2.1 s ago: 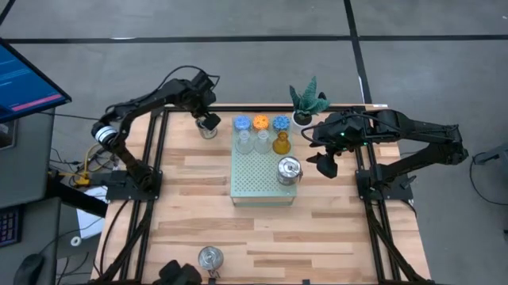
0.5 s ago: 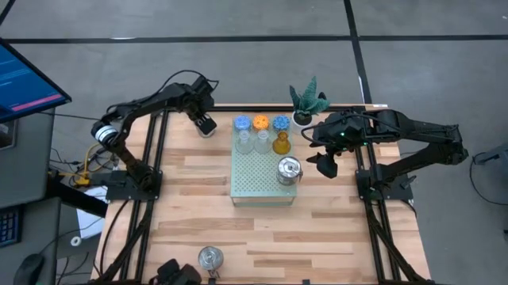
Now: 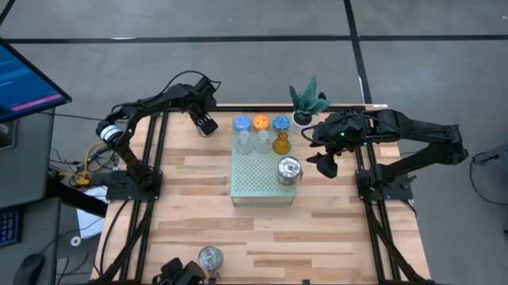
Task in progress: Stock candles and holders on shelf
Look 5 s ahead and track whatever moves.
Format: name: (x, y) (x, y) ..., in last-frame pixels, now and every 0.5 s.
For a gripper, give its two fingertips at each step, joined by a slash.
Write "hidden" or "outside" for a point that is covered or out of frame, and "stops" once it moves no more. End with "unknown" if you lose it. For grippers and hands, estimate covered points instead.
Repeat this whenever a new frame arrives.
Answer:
robot's left gripper: (200, 116)/(210, 129) (195, 105)/(206, 118) (191, 98)/(204, 110) (195, 100)/(208, 110) (198, 101)/(211, 110) (200, 101)/(214, 109) (195, 104)/(210, 112) (194, 102)/(209, 109) (196, 108)/(211, 114) (196, 113)/(210, 120) (196, 121)/(210, 128)

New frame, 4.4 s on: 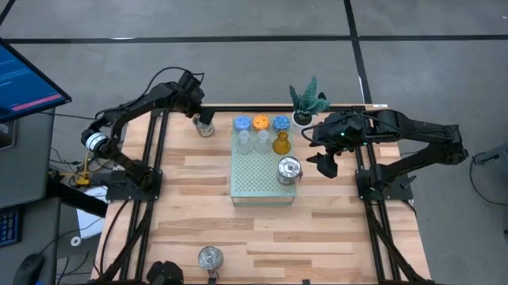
glass candle jar with clasp lid: (204, 126) (204, 125) (204, 124) (203, 124) (202, 123) (203, 123) (204, 123) (205, 126) (205, 117) (210, 154) (239, 163)
robot's left gripper: (196, 112)/(210, 119) (196, 120)/(210, 127) (194, 120)/(209, 124) (194, 114)/(210, 119) (194, 116)/(210, 120) (198, 115)/(212, 121) (198, 115)/(213, 121) (199, 116)/(212, 121) (196, 107)/(209, 113) (206, 139)/(210, 148) (239, 149)/(245, 162)

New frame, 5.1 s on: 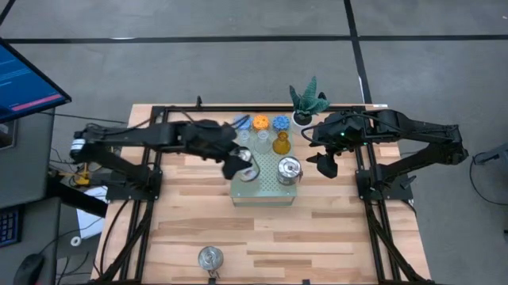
glass candle jar with clasp lid: (245, 165) (252, 167) (257, 169) (257, 170) (258, 172) (258, 173) (258, 173) (260, 174) (263, 175) stops
robot's left gripper: (244, 149)/(251, 163) (254, 151)/(264, 166) (254, 152)/(265, 168) (256, 155)/(266, 171) (258, 157)/(269, 174) (249, 147)/(258, 162) (232, 163)/(234, 165) (245, 167)/(245, 167) (252, 163)/(252, 163) (246, 176)/(246, 176) (254, 172)/(254, 172)

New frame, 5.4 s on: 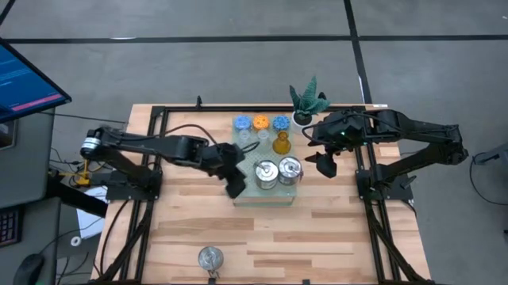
glass candle jar with clasp lid: (210, 258) (210, 258) (210, 258) (210, 258) hidden hidden hidden hidden hidden hidden (175, 255)
robot's left gripper: (247, 176)/(247, 176) (228, 232)/(227, 245) (212, 263)/(215, 279) (220, 277)/outside (209, 266)/(207, 283) (215, 260)/(209, 283) (221, 257)/(216, 279) (223, 251)/(217, 273) (218, 255)/(212, 278) (208, 255)/(202, 276) (189, 253)/(184, 272)

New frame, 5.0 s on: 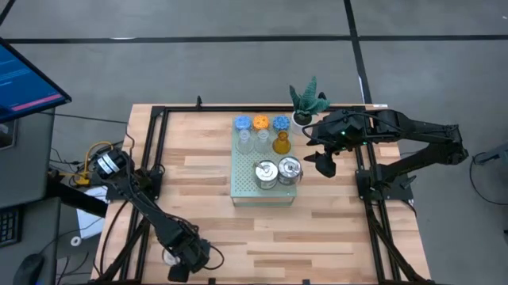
robot's left gripper: (189, 253)/(184, 272) (191, 248)/(192, 265) (179, 242)/(182, 259) (183, 240)/(187, 255) (189, 235)/(195, 249) (188, 241)/(190, 257) (182, 242)/(183, 259) (165, 239)/(170, 260) (166, 247)/(174, 268) (166, 246)/(175, 266) (170, 247)/(178, 269)

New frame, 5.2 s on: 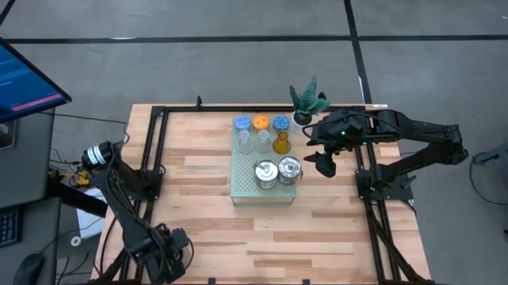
glass candle jar with clasp lid: hidden hidden hidden hidden hidden hidden (198, 206) (211, 192) (223, 180) (232, 173) (235, 173)
robot's left gripper: (171, 247)/(178, 268) (166, 244)/(176, 264) (163, 244)/(174, 260) (162, 242)/(173, 258) (164, 237)/(175, 253) (171, 220)/(183, 233) (185, 203)/(200, 210) (199, 193)/(214, 197) (209, 179)/(224, 180) (221, 174)/(235, 174) (223, 173)/(238, 173)

